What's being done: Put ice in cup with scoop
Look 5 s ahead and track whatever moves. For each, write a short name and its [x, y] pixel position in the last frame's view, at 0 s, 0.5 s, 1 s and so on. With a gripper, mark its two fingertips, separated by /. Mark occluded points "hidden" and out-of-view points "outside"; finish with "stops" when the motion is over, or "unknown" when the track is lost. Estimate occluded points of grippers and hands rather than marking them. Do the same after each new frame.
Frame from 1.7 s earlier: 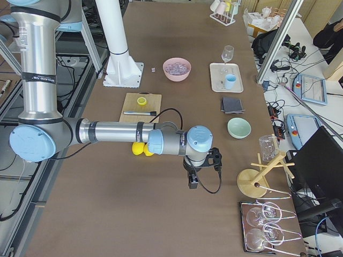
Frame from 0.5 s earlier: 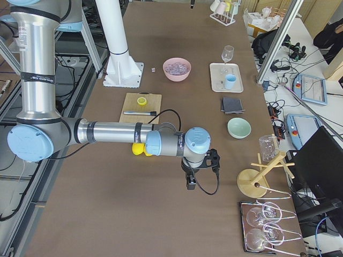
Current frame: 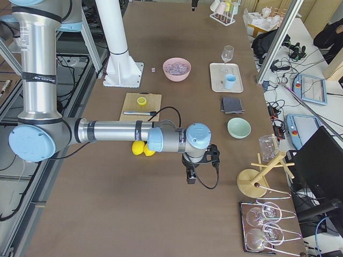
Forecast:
metal scoop: hidden hidden [195, 138] [195, 138] [195, 138] [196, 135] [198, 121] [200, 108] [198, 96] [191, 85] [185, 74]
robot's left gripper: [195, 8]/[193, 12] [196, 12]/[192, 16] [196, 23]/[190, 24] [191, 36]/[183, 35] [188, 46]/[177, 45] [189, 52]/[178, 51] [186, 58]/[175, 56] [187, 63]/[176, 62] [186, 66]/[175, 65] stops
robot's right gripper: [187, 161]/[189, 180] [188, 137]/[189, 153] [184, 129]/[186, 144] [177, 130]/[180, 143] [175, 135]/[177, 147] [176, 138]/[177, 145] [176, 134]/[176, 137] [180, 116]/[181, 119] [186, 102]/[188, 104] [182, 92]/[185, 93] [179, 86]/[183, 87]

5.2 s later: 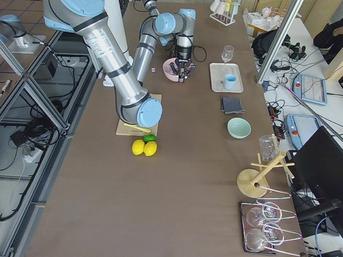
robot's right gripper: [179, 83]/[183, 83] [176, 75]/[180, 75] [176, 72]/[179, 72] [179, 73]/[182, 73] [178, 73]/[181, 73] stops

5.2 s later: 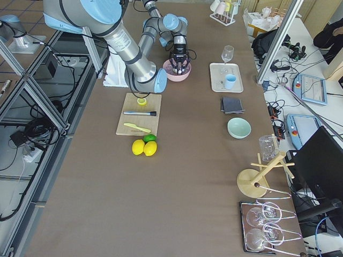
metal scoop: [178, 68] [178, 69] [178, 69] [178, 70] [178, 70] [178, 70] [178, 71] [178, 70] [178, 65] [179, 61] [180, 57]
robot's right gripper: [178, 75]/[181, 75] [178, 76]/[181, 76] [178, 77]/[180, 77] [177, 79]/[180, 79] [176, 81]/[179, 81] [176, 83]/[179, 83] [175, 81]/[178, 81] [174, 80]/[176, 81] [173, 77]/[175, 77] [170, 75]/[173, 76] [172, 68]/[175, 68]

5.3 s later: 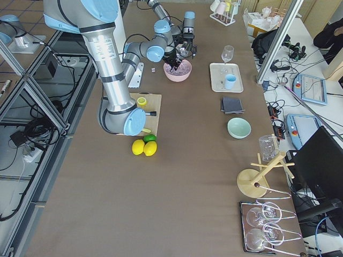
metal scoop: [181, 55] [190, 63] [200, 70] [209, 74] [216, 76] [223, 79] [221, 77] [220, 76] stops
robot's left gripper: [194, 61]/[183, 60] [199, 50]/[189, 51] [204, 43]/[194, 44] [205, 38]/[196, 40] [207, 29]/[200, 33] [208, 24]/[201, 30] stops
robot's right gripper: [173, 68]/[176, 69] [179, 75]/[182, 77] [187, 79]/[189, 81] [192, 81]/[194, 83] [203, 81]/[205, 83] [207, 81]/[209, 83] [205, 77]/[206, 79] [204, 76]/[206, 78] [206, 74]/[207, 76] stops

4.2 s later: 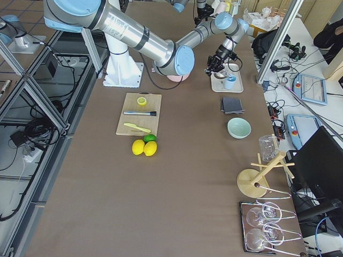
metal scoop: [220, 74] [220, 74] [220, 74] [221, 75] [218, 85] [210, 102] [207, 114] [202, 120] [196, 122] [192, 124] [187, 126]
robot's left gripper: [207, 22]/[200, 28] [207, 22]/[200, 28] [206, 22]/[200, 28] [205, 21]/[199, 26] [197, 7]/[193, 12] outside outside stops
robot's right gripper: [206, 74]/[208, 76] [207, 73]/[209, 75] [207, 73]/[209, 75] [208, 72]/[210, 74] [201, 83]/[203, 85] [191, 105]/[192, 107] [188, 116]/[188, 118] [180, 118]/[180, 120] [175, 118]/[175, 121] [170, 121]/[170, 123] [169, 122]/[169, 126]

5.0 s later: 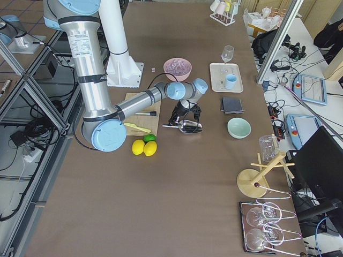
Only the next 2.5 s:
robot's right gripper: [169, 122]/[169, 126] [174, 118]/[174, 128] [193, 123]/[195, 136] [199, 143]/[204, 161] [186, 173]/[191, 194] [184, 178]/[188, 199]

